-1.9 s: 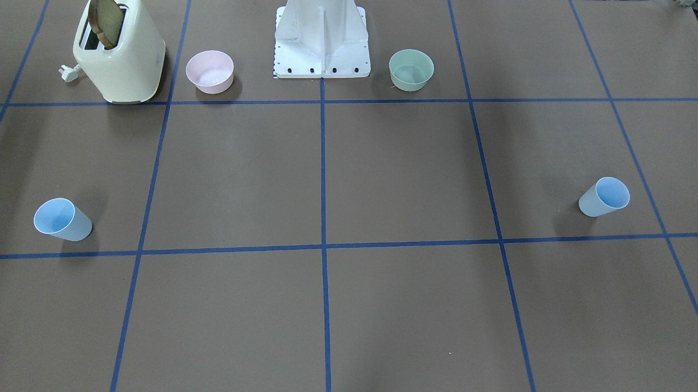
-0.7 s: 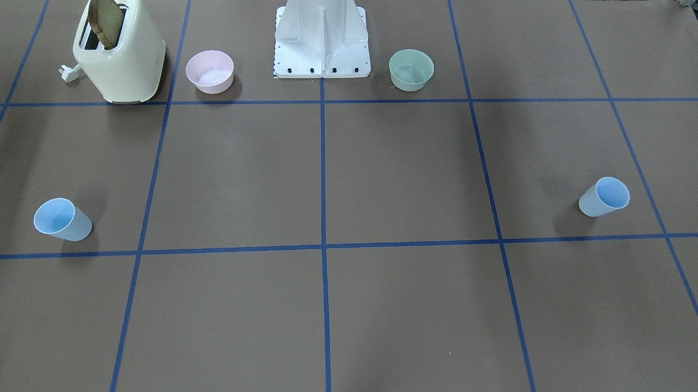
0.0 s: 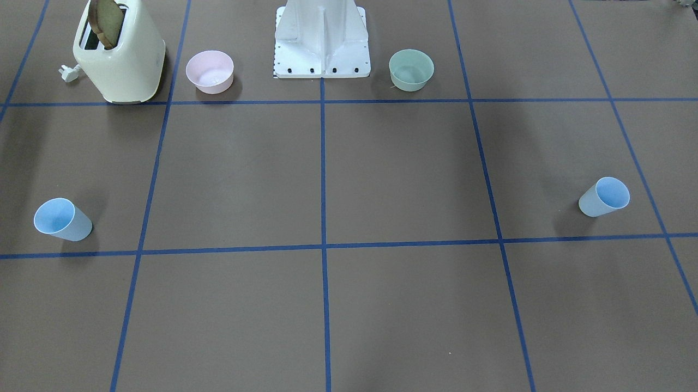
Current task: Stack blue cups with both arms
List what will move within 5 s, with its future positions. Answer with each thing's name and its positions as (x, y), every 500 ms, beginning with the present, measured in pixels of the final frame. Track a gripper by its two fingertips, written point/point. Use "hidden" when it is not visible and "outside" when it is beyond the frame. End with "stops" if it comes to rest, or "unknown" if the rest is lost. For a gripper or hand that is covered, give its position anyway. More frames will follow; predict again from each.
light blue cup: (604, 197) (604, 197) (604, 197) (604, 197) (604, 197) (604, 197) (604, 197) (605, 198) (605, 199) (584, 200) (535, 201)
robot's left gripper: outside outside/(673, 175) (692, 206)/(649, 199) (670, 211)/(628, 203) (661, 213)/(621, 204) (662, 206)/(622, 197) (657, 204)/(618, 196) (651, 205)/(615, 197) (641, 205)/(616, 200) (626, 205)/(624, 204) (609, 210)/(607, 209)

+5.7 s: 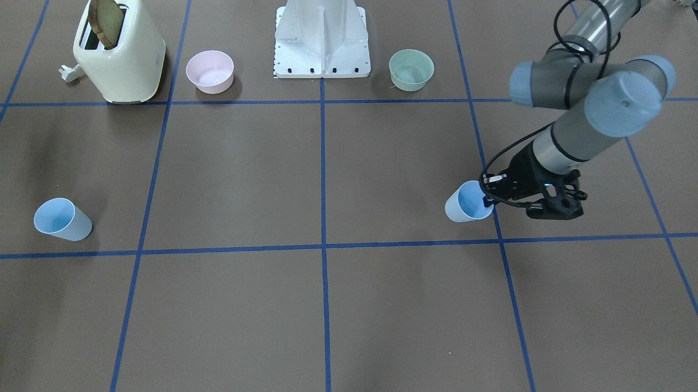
light blue cup: (469, 203) (421, 184) (372, 165) (357, 160) (354, 159) (354, 159) (354, 159) (354, 159) (351, 159) (348, 159) (343, 161)
light blue cup: (62, 220) (62, 220) (62, 220) (62, 220) (62, 220) (62, 220) (62, 220) (63, 220) (72, 224) (81, 227) (88, 230)
robot's left gripper: (490, 202)/(488, 202) (418, 176)/(417, 176) (386, 159)/(384, 159) (375, 157)/(374, 157) (375, 156)/(373, 157) (375, 157)/(373, 157) (374, 156)/(373, 156) (375, 156)/(373, 156) (375, 156)/(373, 156) (370, 155)/(368, 155) (359, 159)/(357, 159)
robot's right gripper: outside (9, 219)/outside (31, 232)/outside (34, 237)/outside (42, 230)/outside (53, 219)/(11, 225) (58, 216)/(19, 221) (54, 219)/(29, 222) (45, 223)/(44, 223) (57, 227)/(56, 227) (72, 231)/(71, 231)

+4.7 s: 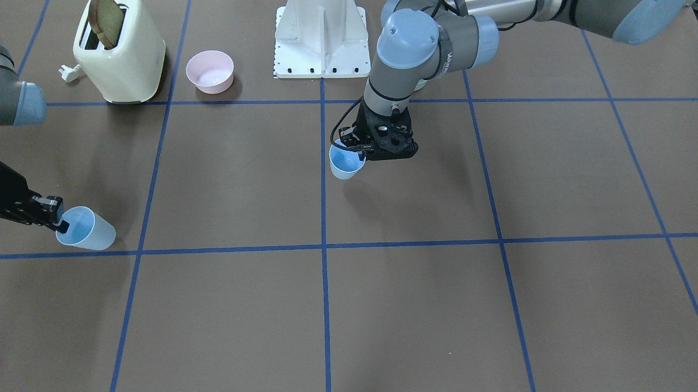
light blue cup: (347, 159) (341, 163) (335, 167) (330, 170) (328, 172) stops
light blue cup: (85, 229) (90, 231) (95, 233) (99, 234) (99, 234) (99, 234) (110, 235) (121, 236) (144, 228) (204, 196) (245, 176)
robot's left gripper: (366, 156)/(364, 156) (356, 160)/(355, 160) (351, 165)/(349, 165) (350, 169)/(349, 169) (348, 170)/(347, 170) (347, 173)/(345, 173) (349, 173)/(338, 173) (364, 166)/(330, 166) (424, 159)/(385, 155) (522, 170)/(481, 162) (610, 177)/(564, 168)
robot's right gripper: (65, 229)/(64, 229) (75, 232)/(74, 232) (79, 234)/(78, 234) (79, 234)/(78, 234) (79, 234)/(78, 234) (79, 234)/(77, 234) (79, 234)/(78, 235) (83, 235)/(82, 235) (123, 235)/(122, 235) (188, 198)/(187, 198) (240, 168)/(239, 168)

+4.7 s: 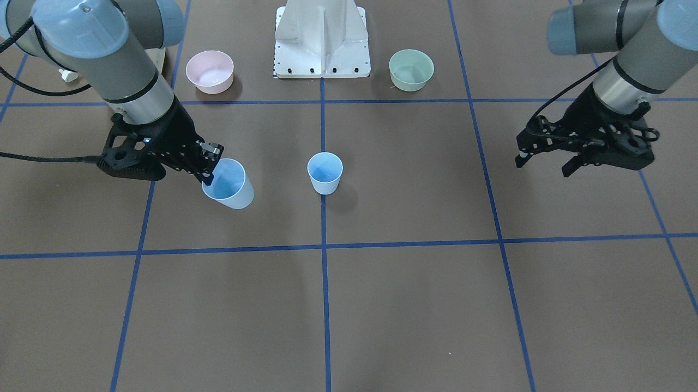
light blue cup: (228, 183) (256, 172) (285, 160) (304, 155) (315, 156) (320, 157) (321, 157) (322, 158) (324, 159) stops
robot's left gripper: (561, 173)/(517, 164) (633, 178)/(586, 169) (677, 172)/(630, 163) (696, 166)/(651, 157) outside/(655, 156) stops
robot's right gripper: (209, 182)/(208, 182) (256, 161)/(255, 161) (279, 153)/(278, 152) (288, 151)/(287, 151) (301, 152)/(300, 152) (300, 157)/(299, 157) (302, 157)/(301, 157) (305, 155)/(304, 155) (306, 155)/(304, 155) stops

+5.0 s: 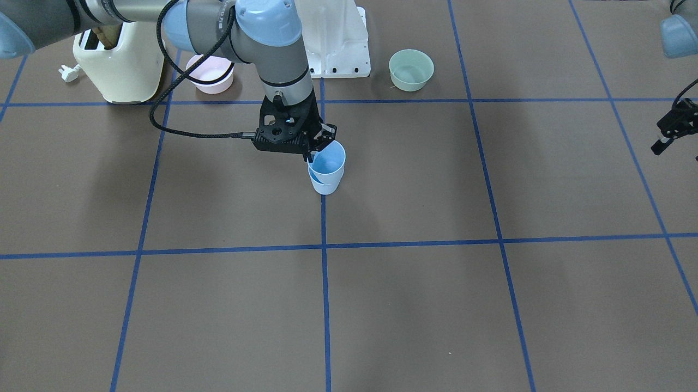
robot's left gripper: outside/(656, 153) outside/(656, 153) outside/(656, 153) outside/(656, 153) outside/(656, 153) outside/(656, 153) outside/(656, 153) (697, 158)/(656, 148) outside/(660, 142) outside/(664, 142) outside/(679, 149)
robot's right gripper: (309, 159)/(308, 159) (308, 158)/(307, 158) (303, 157)/(302, 157) (304, 154)/(303, 153) (307, 152)/(306, 152) (313, 153)/(298, 152) (303, 161)/(261, 160) (161, 198)/(109, 204) (10, 207)/outside outside outside

